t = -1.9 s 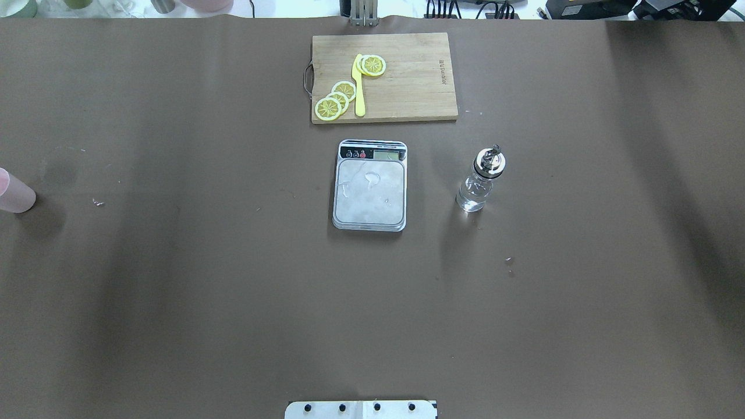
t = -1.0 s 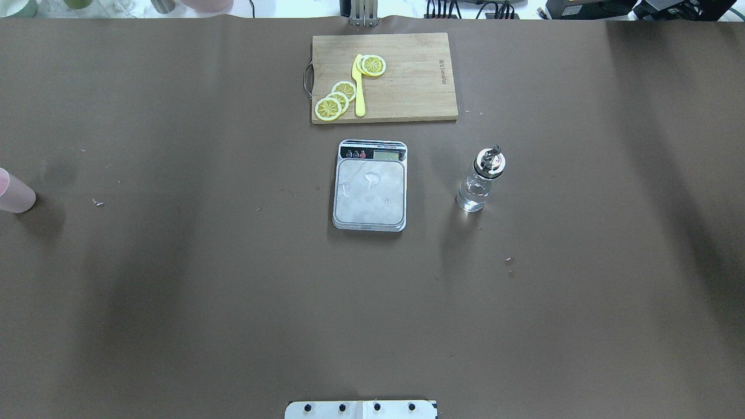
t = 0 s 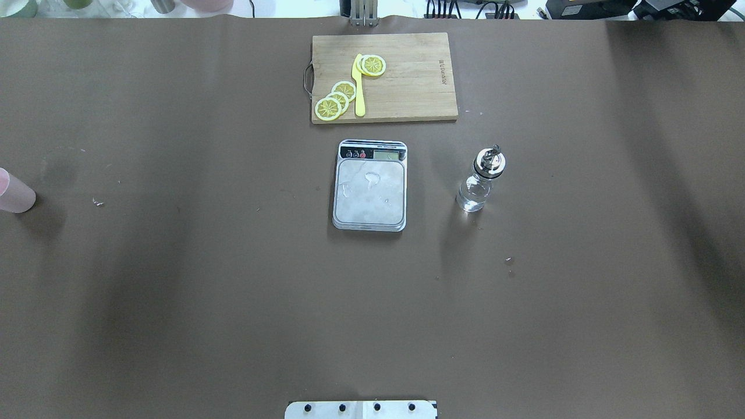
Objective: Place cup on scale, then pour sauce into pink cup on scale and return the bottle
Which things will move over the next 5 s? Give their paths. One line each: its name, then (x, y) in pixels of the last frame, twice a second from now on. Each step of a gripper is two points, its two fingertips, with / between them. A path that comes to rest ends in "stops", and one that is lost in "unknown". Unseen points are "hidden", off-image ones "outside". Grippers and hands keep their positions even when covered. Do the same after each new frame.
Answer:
pink cup: (11, 191) (11, 191) (11, 191) (11, 191) (11, 191) (11, 191) (11, 191) (11, 191) (11, 191) (31, 187) (78, 178)
robot's left gripper: outside outside outside outside outside outside outside outside/(1, 183) outside outside (8, 175)/(9, 176)
robot's right gripper: outside outside outside outside (744, 142)/outside (697, 163)/(735, 155) (670, 165)/(705, 155) (644, 166)/(680, 158) (622, 175)/(658, 167) (611, 180)/(646, 171) (602, 184)/(637, 174)

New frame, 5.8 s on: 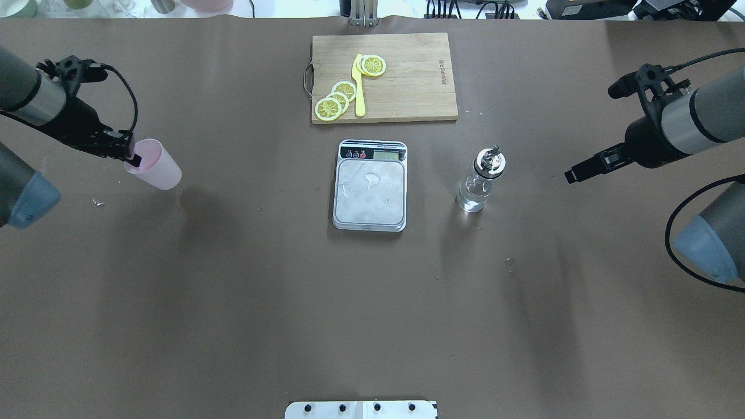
pink cup: (154, 164) (235, 183) (262, 186) (289, 197) (309, 211) (328, 223) (354, 203) (359, 182) (360, 175) stops
robot's left gripper: (161, 168)/(162, 168) (218, 185)/(219, 185) (251, 188)/(252, 187) (276, 201)/(277, 201) (295, 217)/(297, 217) (322, 223)/(323, 222) (337, 201)/(339, 201) (339, 181)/(340, 181) (341, 173)/(342, 173) stops
robot's right gripper: (556, 179)/(592, 164) (523, 193)/(559, 176) (499, 203)/(536, 186) (484, 209)/(522, 191) (478, 197)/(516, 179) (479, 190)/(518, 172) (477, 187)/(516, 169) (468, 182)/(507, 165) stops

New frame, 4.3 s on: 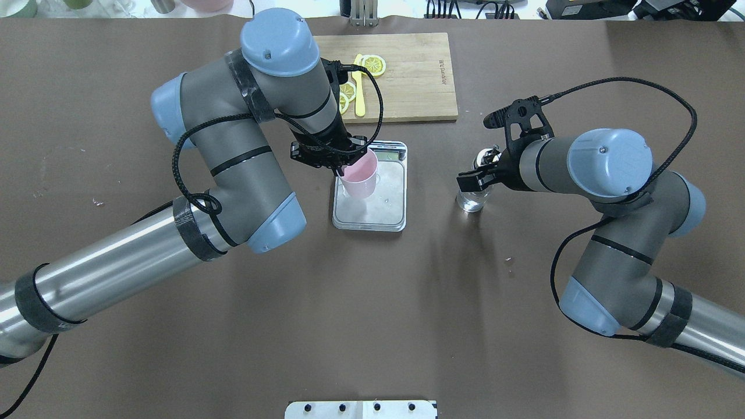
glass bottle with metal spout: (480, 180) (480, 180) (480, 179) (480, 178) (480, 178) (481, 178) (478, 178) (475, 178) (473, 176) (473, 167) (481, 158)
robot's left gripper: (340, 172)/(341, 171) (340, 171)/(341, 171) (343, 163)/(344, 163) (344, 163)/(346, 163) (344, 166)/(345, 166) (348, 175)/(349, 175) (347, 177)/(349, 177) (349, 176)/(350, 176) (340, 172)/(366, 172) (321, 163)/(367, 163) (270, 150)/(318, 148)
robot's right gripper: (463, 178)/(501, 161) (467, 179)/(505, 162) (464, 177)/(502, 160) (460, 182)/(499, 164) (463, 184)/(501, 166) (466, 186)/(496, 172) (463, 186)/(489, 174) (461, 185)/(487, 173) (458, 183)/(484, 173) (457, 175)/(486, 165) (466, 168)/(496, 156)

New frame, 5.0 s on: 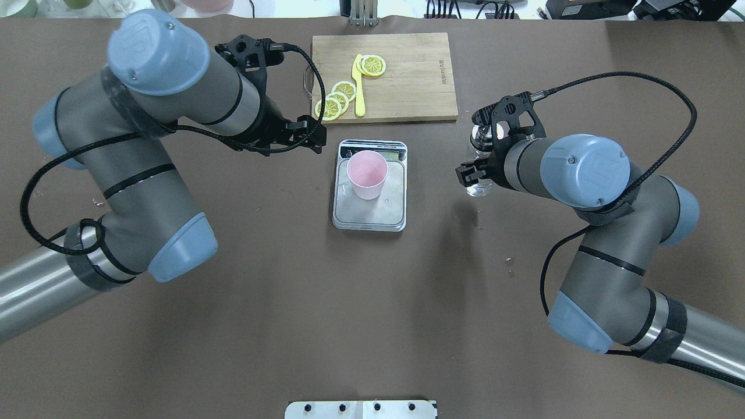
glass bottle with metal spout: (481, 158) (488, 149) (485, 144) (476, 142) (464, 141) (455, 140) (462, 140) (472, 133) (470, 133) (465, 135) (461, 137)
robot's left gripper: (274, 151)/(321, 149) (213, 136)/(260, 137) (147, 114)/(193, 119) (84, 113)/(131, 119) (42, 116)/(90, 123) (28, 120)/(75, 127) (20, 126)/(67, 134) outside/(43, 137) outside outside outside
robot's right gripper: (465, 168)/(495, 156) (472, 160)/(502, 146) (466, 158)/(498, 142) (462, 157)/(493, 138) (453, 160)/(481, 139) (439, 159)/(465, 136) (451, 157)/(473, 132) (463, 147)/(484, 121) (467, 144)/(487, 116) (468, 141)/(486, 113) (463, 150)/(477, 122)

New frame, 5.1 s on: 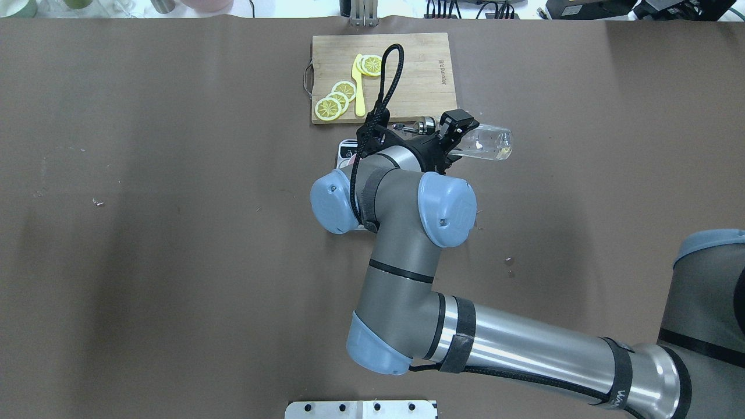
glass bottle with metal spout: (460, 137) (452, 140) (447, 140) (443, 140) (445, 143) (449, 148) (453, 152) (457, 154) stops
robot's right gripper: (460, 152)/(474, 124) (452, 155)/(463, 127) (451, 154)/(459, 125) (446, 153)/(453, 124) (448, 157)/(454, 129) (453, 163)/(457, 136) (455, 164)/(459, 136) (459, 166)/(462, 138) stops

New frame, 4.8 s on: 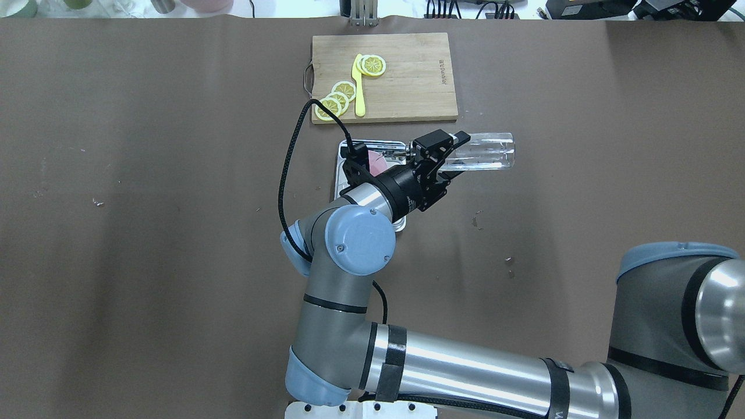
glass bottle with metal spout: (461, 152) (456, 147) (453, 128) (468, 101) (485, 69) (535, 56) (574, 63) (635, 95) (666, 127) (667, 144) (665, 144)
robot's right gripper: (463, 164)/(467, 137) (452, 161)/(461, 136) (451, 141)/(466, 114) (457, 119)/(478, 94) (467, 84)/(494, 64) (520, 68)/(549, 52) (582, 85)/(610, 72) (638, 118)/(667, 107) (656, 144)/(684, 135) (648, 154)/(674, 146) (647, 152)/(673, 143)

